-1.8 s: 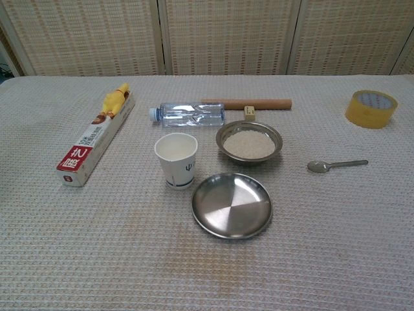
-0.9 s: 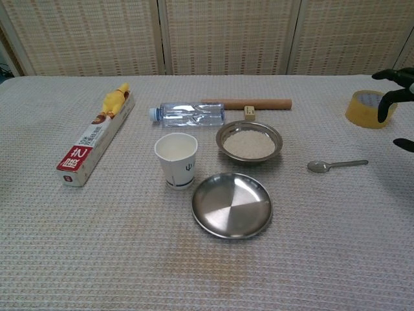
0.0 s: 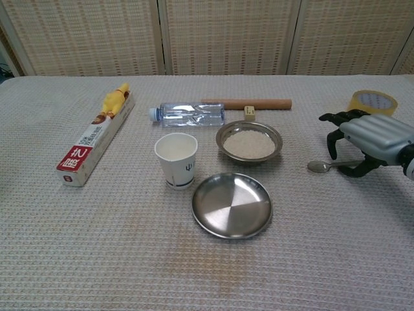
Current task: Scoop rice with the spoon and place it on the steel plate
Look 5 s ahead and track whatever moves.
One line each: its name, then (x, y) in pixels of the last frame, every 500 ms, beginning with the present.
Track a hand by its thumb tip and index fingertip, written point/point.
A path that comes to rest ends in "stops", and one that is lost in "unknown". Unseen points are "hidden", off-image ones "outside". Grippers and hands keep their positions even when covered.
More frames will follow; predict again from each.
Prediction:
metal spoon: (334, 165) (335, 166) (336, 166) (337, 166) (338, 167) (339, 165) (340, 162) (340, 162) (340, 161) (341, 154) (337, 133)
right robot hand: (340, 168)/(334, 157) (336, 171)/(332, 162) (336, 171)/(332, 163) (338, 172)/(333, 164) (340, 172)/(335, 164) (341, 169)/(338, 162) (341, 166)/(339, 159) (341, 167)/(339, 159) (342, 166)/(340, 158) (343, 159)/(342, 150) (339, 137)/(338, 128)

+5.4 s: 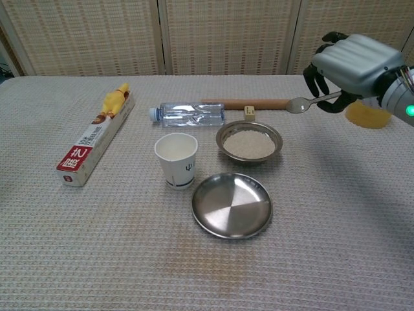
metal spoon: (314, 100) (277, 113) (263, 130) (260, 140) (267, 138) (273, 135) (262, 125) (237, 120) (210, 125) (194, 125) (187, 121)
right robot hand: (320, 104)/(316, 95) (283, 112)/(276, 105) (269, 129)/(261, 122) (265, 141)/(259, 135) (271, 141)/(268, 134) (276, 138)/(274, 132) (264, 128)/(262, 121) (239, 123)/(237, 116) (212, 128)/(210, 121) (198, 128)/(193, 122) (191, 124)/(183, 119)

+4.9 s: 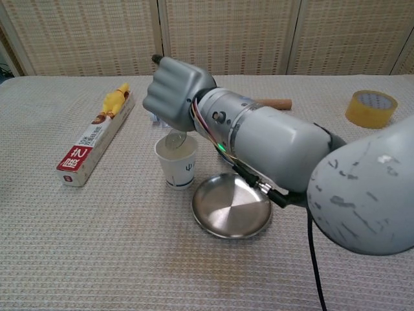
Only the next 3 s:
metal spoon: (186, 122) (194, 113) (195, 110) (228, 127) (250, 175) (234, 201) (231, 203)
right robot hand: (190, 124)/(182, 120) (195, 121)/(187, 118) (199, 116)/(190, 111) (235, 132)/(227, 122) (256, 179)/(251, 168) (246, 202)/(223, 178) (320, 177)/(285, 114)

